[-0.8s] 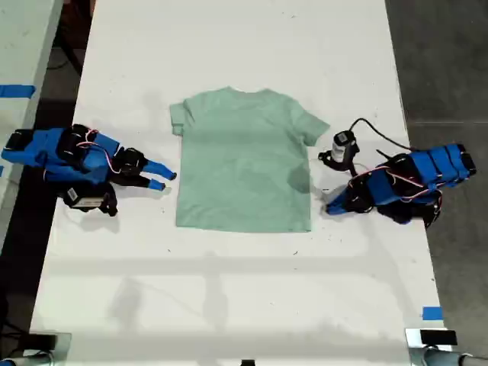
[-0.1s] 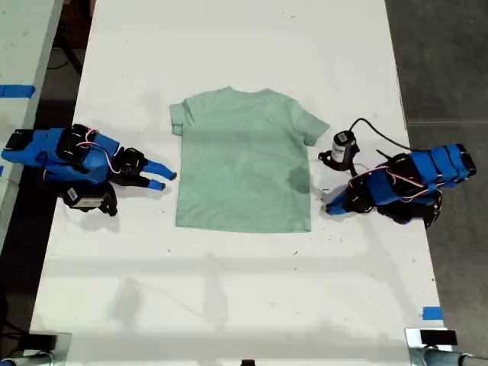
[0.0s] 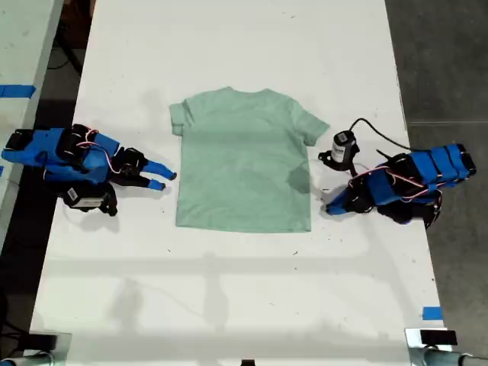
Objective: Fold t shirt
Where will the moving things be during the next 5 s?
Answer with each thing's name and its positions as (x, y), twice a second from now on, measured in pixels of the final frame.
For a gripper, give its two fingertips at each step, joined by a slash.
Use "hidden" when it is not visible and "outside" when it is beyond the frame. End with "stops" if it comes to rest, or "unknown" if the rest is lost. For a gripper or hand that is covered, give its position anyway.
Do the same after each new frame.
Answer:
robot's right gripper: (330, 208)/(330, 210) (330, 208)/(330, 210) (324, 182)/(323, 182) (344, 123)/(325, 116) (331, 129)/(314, 120) (331, 129)/(330, 128) (293, 108)/(291, 107) (252, 144)/(238, 144) (297, 128)/(286, 126) (330, 185)/(328, 185) (328, 191)/(323, 192)

